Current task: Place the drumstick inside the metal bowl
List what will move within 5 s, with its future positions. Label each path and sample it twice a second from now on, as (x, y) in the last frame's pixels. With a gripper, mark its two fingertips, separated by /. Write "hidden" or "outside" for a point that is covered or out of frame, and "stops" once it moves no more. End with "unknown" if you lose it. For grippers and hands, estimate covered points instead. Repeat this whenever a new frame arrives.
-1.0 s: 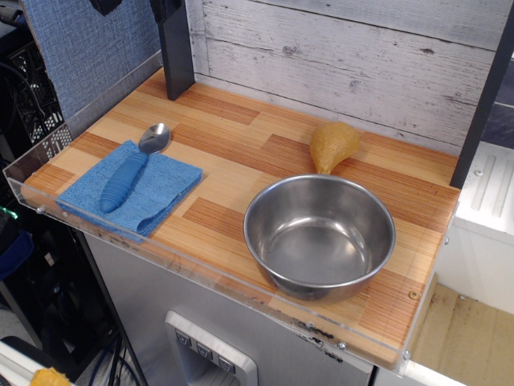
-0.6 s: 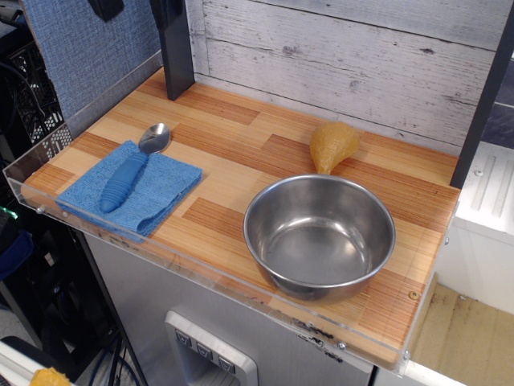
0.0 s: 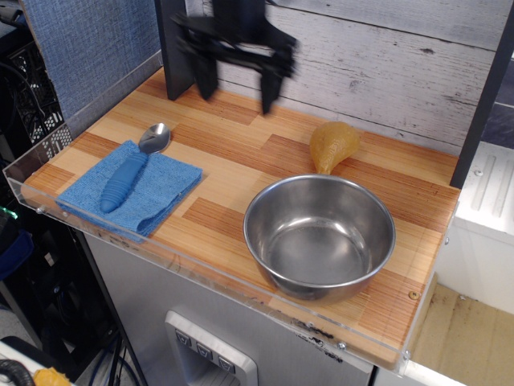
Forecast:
yellow-brown toy drumstick: (333, 147) (333, 147) (341, 146) (341, 146) (341, 146) (362, 143) (361, 142) (329, 87) (318, 93) (309, 209) (310, 220)
round metal bowl: (319, 236) (319, 236) (319, 236) (319, 236) (319, 236) (319, 236) (319, 236) (319, 236) (319, 236) (318, 235) (312, 228)
black robot gripper: (206, 99)/(267, 113) (260, 156)/(315, 165) (286, 177)/(341, 183) (287, 161)/(343, 169) (309, 156)/(365, 163) (334, 173)/(383, 181) (336, 176)/(362, 183) (297, 128)/(327, 131) (279, 139)/(314, 146) (260, 253)/(290, 264) (262, 261)/(294, 272)

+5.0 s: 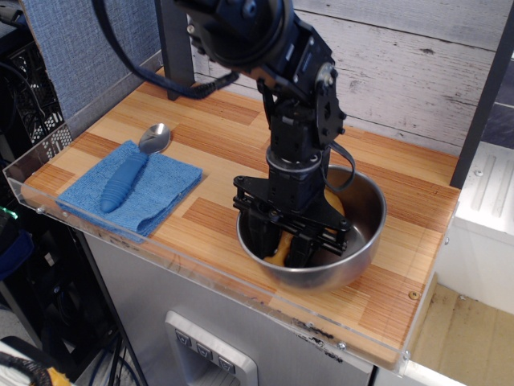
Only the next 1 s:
yellow-brown toy drumstick: (310, 220) (305, 230) (304, 232)
black robot gripper: (262, 261)/(294, 272) (243, 170)/(301, 189) (187, 76)/(255, 92)

